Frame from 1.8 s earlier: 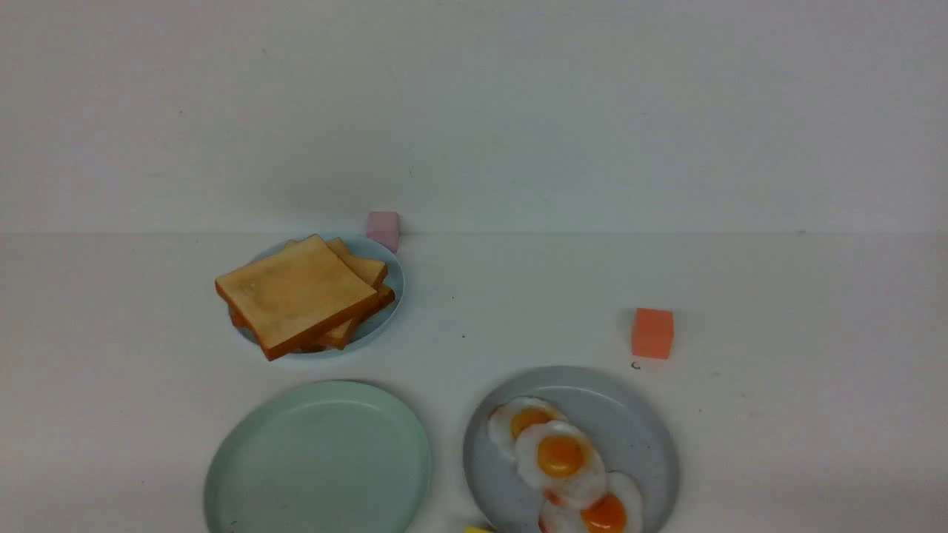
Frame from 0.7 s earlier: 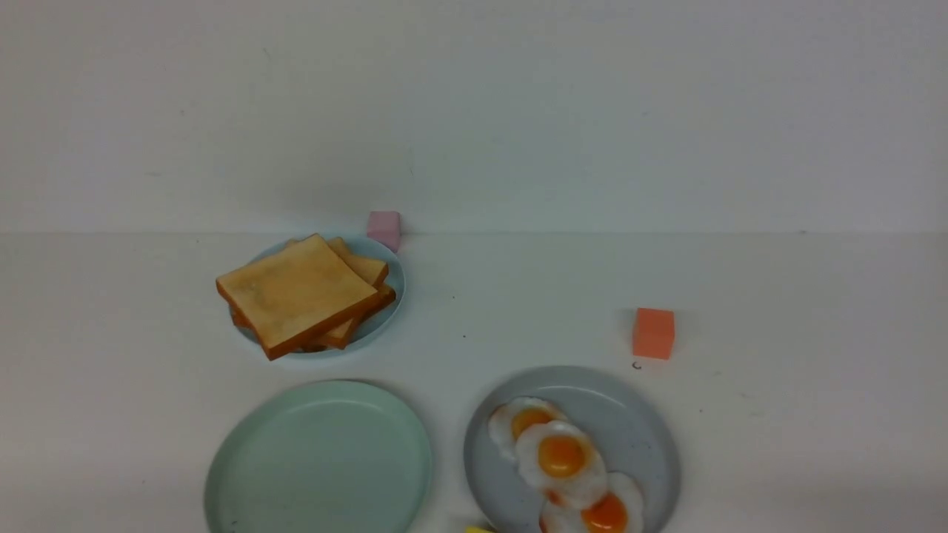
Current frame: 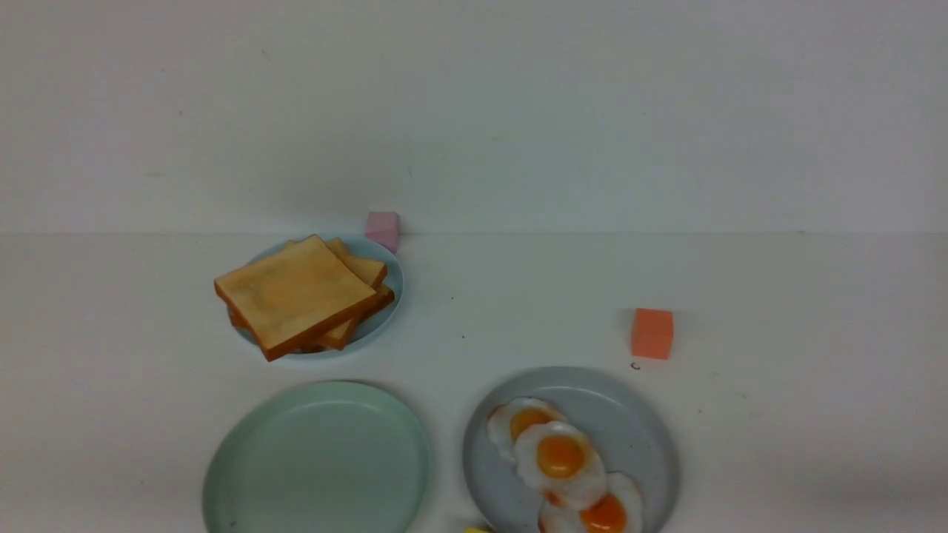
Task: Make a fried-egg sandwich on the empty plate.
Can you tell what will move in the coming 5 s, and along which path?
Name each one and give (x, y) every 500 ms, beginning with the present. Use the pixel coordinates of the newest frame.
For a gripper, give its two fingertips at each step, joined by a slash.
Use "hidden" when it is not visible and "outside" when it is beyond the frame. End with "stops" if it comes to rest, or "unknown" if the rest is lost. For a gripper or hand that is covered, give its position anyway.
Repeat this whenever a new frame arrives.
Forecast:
toast slice: (295, 295) (295, 295) (295, 295) (295, 295) (295, 295) (299, 298) (310, 375) (320, 441) (320, 465) (320, 474) (320, 474)
robot's left gripper: outside outside outside/(8, 241) (187, 355)/(221, 331) (243, 337)/(290, 308) (263, 329)/(279, 318) (257, 281)/(264, 277) (260, 465)/(267, 462) (254, 495)/(275, 487) (214, 409)/(269, 399) (215, 481)/(215, 481)
robot's right gripper: outside outside outside (771, 362)/(803, 364) (764, 369)/(797, 369) (765, 373)/(798, 373) (774, 383)/(807, 381) (800, 401)/(834, 395) (761, 404)/(795, 400) (633, 408)/(666, 406) (585, 442)/(614, 440)

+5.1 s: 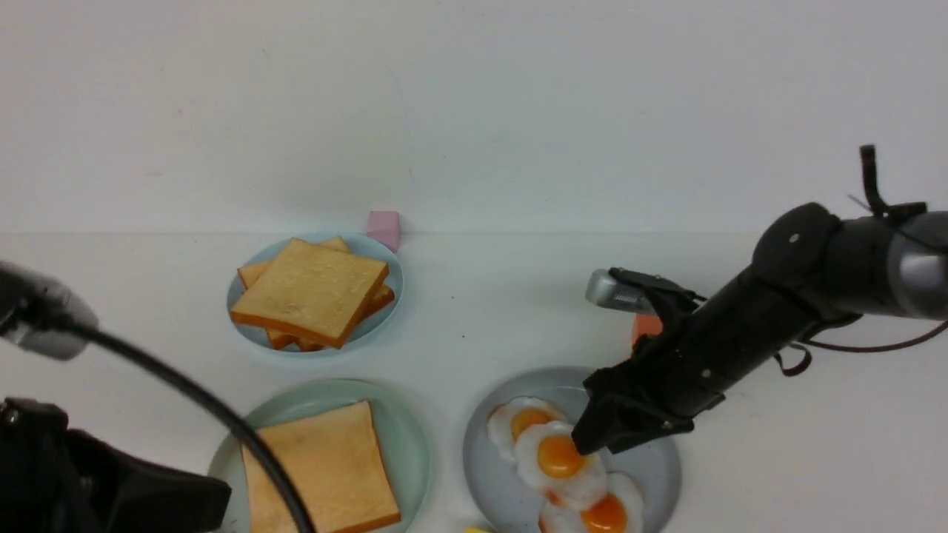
fried egg: (560, 463) (556, 463) (558, 462) (558, 462) (558, 462) (558, 462) (553, 453) (498, 447) (369, 451) (321, 459) (321, 460)
robot's left gripper: (217, 502)/(217, 502) (238, 498)/(238, 498) (236, 510)/(236, 510) outside outside outside outside outside outside outside outside
robot's right gripper: (577, 445)/(605, 444) (565, 450)/(583, 452) (563, 386)/(564, 386) (582, 385)/(598, 380) (586, 423)/(613, 421) (562, 445)/(590, 447) (574, 450)/(580, 450) (535, 393)/(537, 393) (354, 413)/(357, 412) (339, 432)/(366, 426) (368, 386)/(402, 378)

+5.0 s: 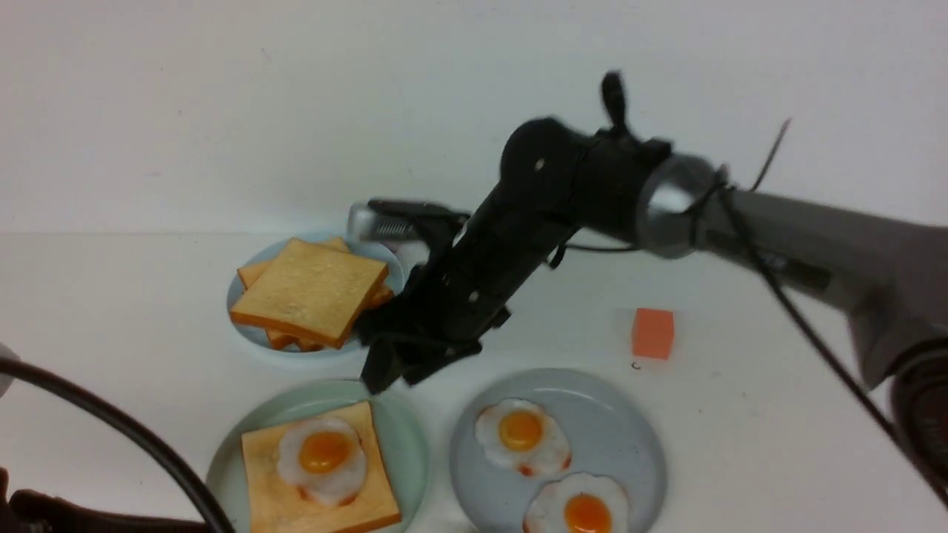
toast slice: (308, 293) (308, 293) (308, 293) (308, 293) (308, 293) (308, 293) (310, 293) (295, 244) (264, 352) (291, 418) (320, 455)
robot's left gripper: outside (174, 495)/(185, 497) (163, 519)/(169, 519) (210, 462)/(210, 462) (205, 338)/(207, 337) (216, 303)/(250, 279) (247, 306)/(261, 299) (225, 267)/(229, 264) (168, 412)/(171, 407) (236, 488)/(239, 483) (249, 515)/(263, 492)
robot's right gripper: (368, 386)/(402, 378) (414, 282)/(449, 273) (430, 271)/(467, 262) (494, 285)/(525, 260) (560, 355)/(576, 327) (560, 364)/(578, 331) (564, 365)/(582, 332) (572, 363)/(590, 329) (566, 346)/(585, 313) stops

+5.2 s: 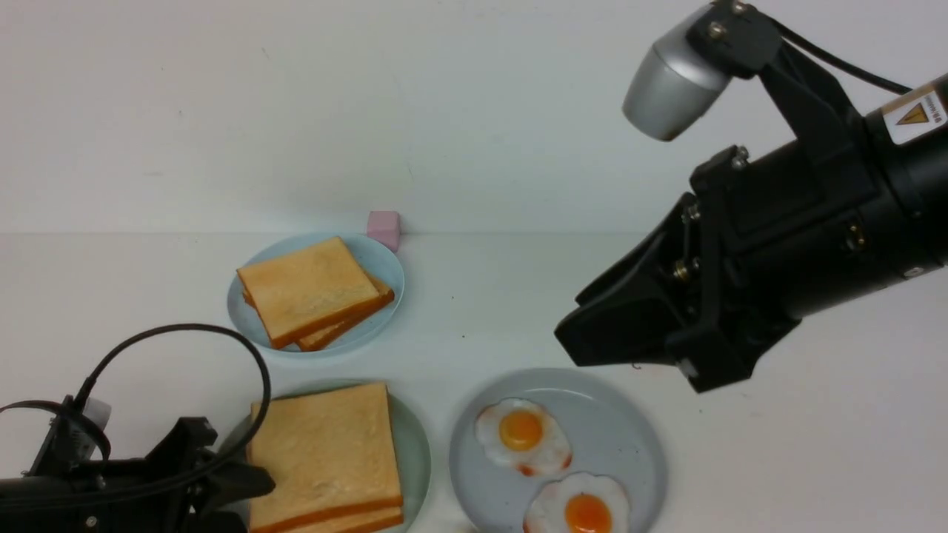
robot's left gripper: (245, 522)/(269, 480) (203, 452)/(239, 407) (241, 428)/(242, 428) outside outside outside outside outside outside stops
robot's right gripper: (567, 346)/(586, 313) (549, 262)/(567, 241) (547, 228)/(547, 228) (546, 209)/(546, 209) (711, 387)/(711, 387) (790, 427)/(791, 427) (789, 428)/(791, 427) (788, 430)/(792, 427) (787, 433)/(791, 429) (786, 435)/(792, 430) (853, 448)/(861, 440)

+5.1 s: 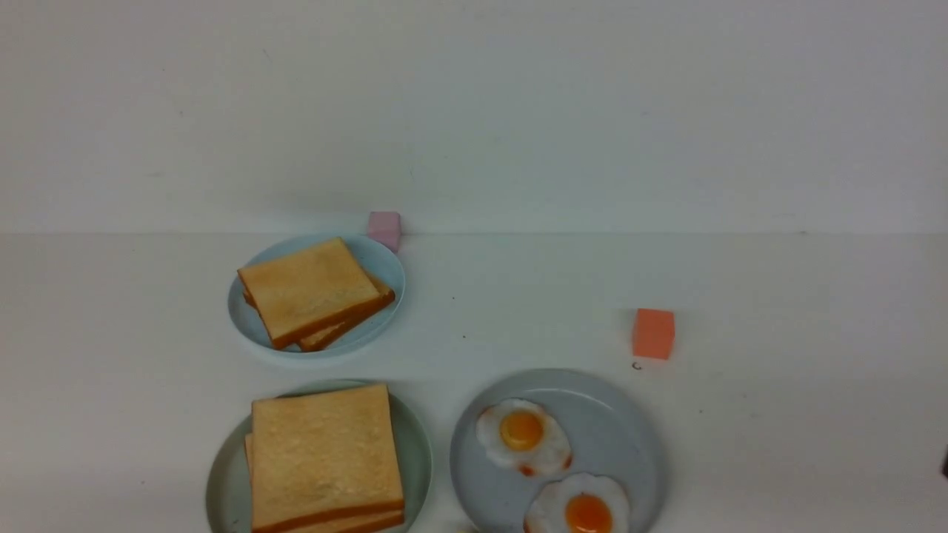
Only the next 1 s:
robot's right gripper: (931, 460)/(942, 454) outside outside

